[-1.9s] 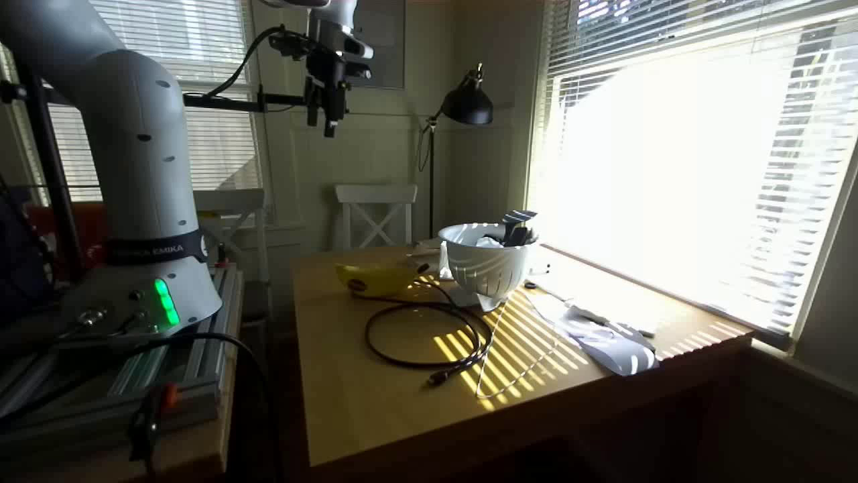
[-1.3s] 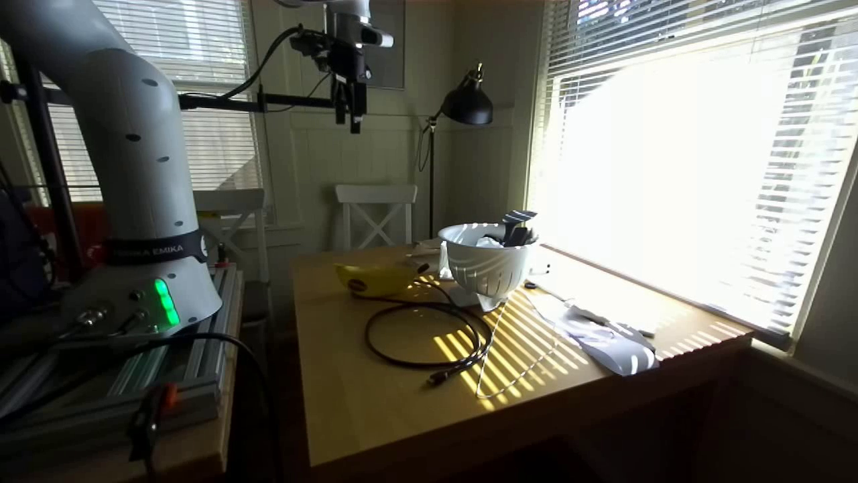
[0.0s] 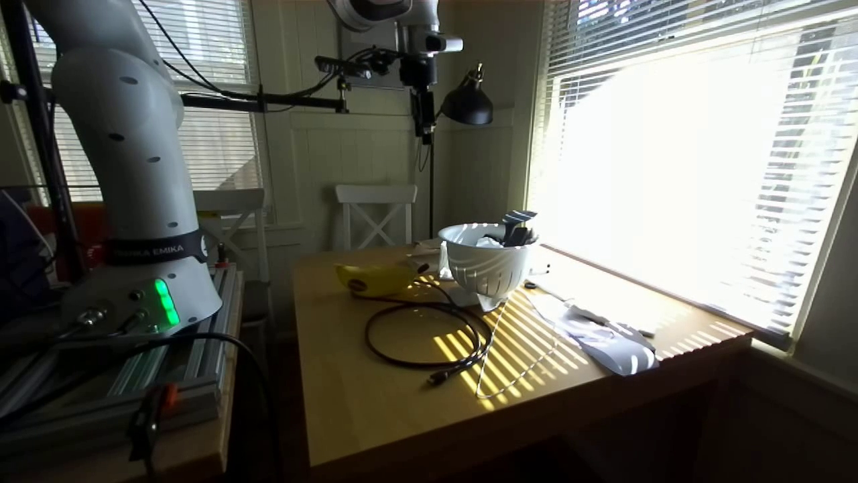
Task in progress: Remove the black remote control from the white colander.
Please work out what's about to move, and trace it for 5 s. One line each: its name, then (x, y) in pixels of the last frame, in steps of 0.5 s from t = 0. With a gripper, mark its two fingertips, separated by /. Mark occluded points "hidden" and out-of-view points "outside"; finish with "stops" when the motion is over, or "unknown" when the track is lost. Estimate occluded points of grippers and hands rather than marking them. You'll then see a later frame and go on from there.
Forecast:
gripper: (428, 144)/(421, 137) (468, 180)/(464, 170) (481, 207)/(479, 197) (493, 208)/(487, 201) (517, 210)/(502, 212) (518, 210)/(503, 212) (525, 225)/(506, 228) (528, 226)/(509, 230) (526, 229)/(505, 234) (535, 233)/(508, 234) (526, 234)/(500, 233)

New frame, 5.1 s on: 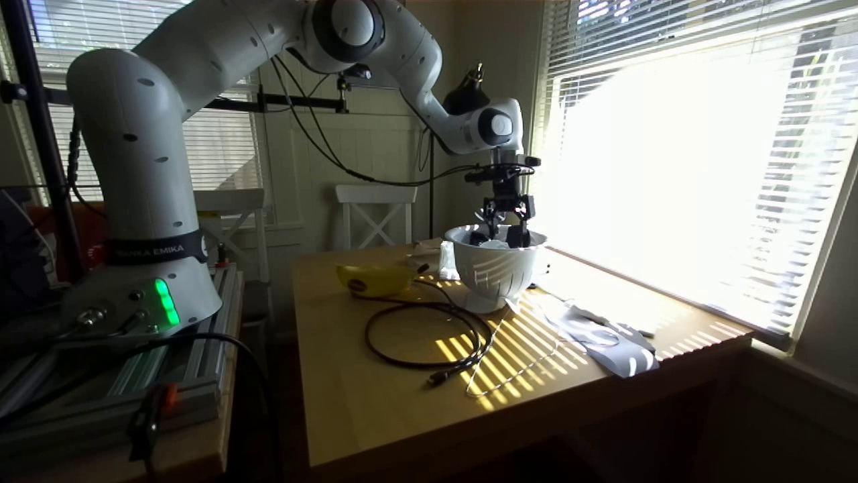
black remote control: (512, 248) (512, 248) (513, 244) (513, 239) (513, 235) (511, 189) (490, 166) (446, 184) (420, 227) (396, 270) (409, 313)
gripper: (523, 233)/(497, 233) (525, 233)/(497, 234) (522, 239)/(500, 238) (520, 240)/(504, 240) (520, 224)/(505, 225) (516, 181)/(502, 184) (495, 157)/(481, 160) (452, 177)/(441, 175) (409, 209)/(402, 203) (396, 237)/(389, 225) (408, 251)/(401, 238)

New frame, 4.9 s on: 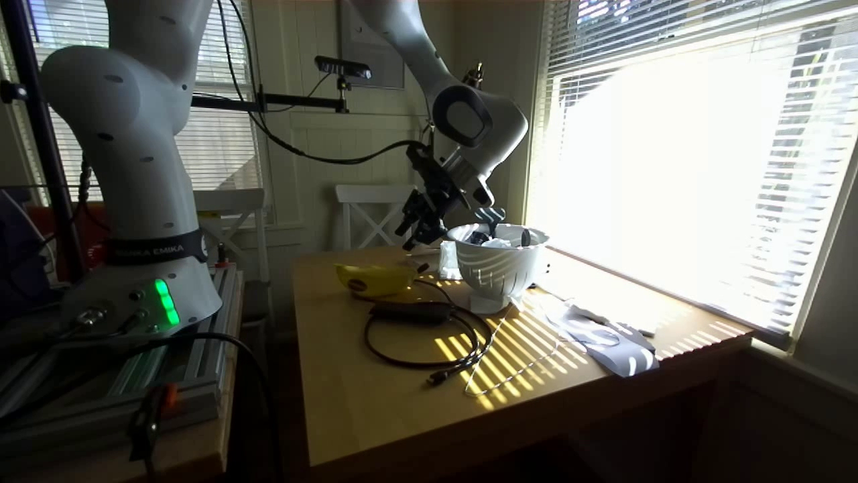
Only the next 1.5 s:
gripper: (405, 250)/(398, 236) (425, 247)/(419, 233) (457, 228)/(450, 217) (501, 208)/(491, 204)

